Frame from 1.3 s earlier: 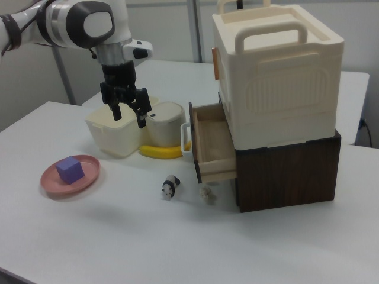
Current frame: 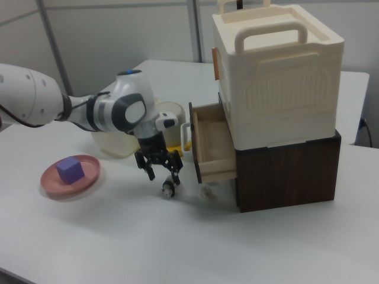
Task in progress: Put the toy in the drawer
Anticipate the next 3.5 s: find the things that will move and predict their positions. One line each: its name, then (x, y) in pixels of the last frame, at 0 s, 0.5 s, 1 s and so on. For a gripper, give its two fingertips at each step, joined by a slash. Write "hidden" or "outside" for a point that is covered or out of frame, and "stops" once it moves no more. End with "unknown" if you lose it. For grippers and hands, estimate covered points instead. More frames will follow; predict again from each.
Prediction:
black and white panda toy: (171, 187) (157, 159) (154, 138) (190, 145) (215, 151) (210, 153) stops
black robot gripper: (152, 179)/(177, 183) (145, 157)/(163, 160) (146, 140)/(160, 141) (179, 139)/(196, 138) (196, 135)/(218, 134) (165, 123)/(192, 127) (130, 121)/(156, 127) (109, 120)/(135, 127)

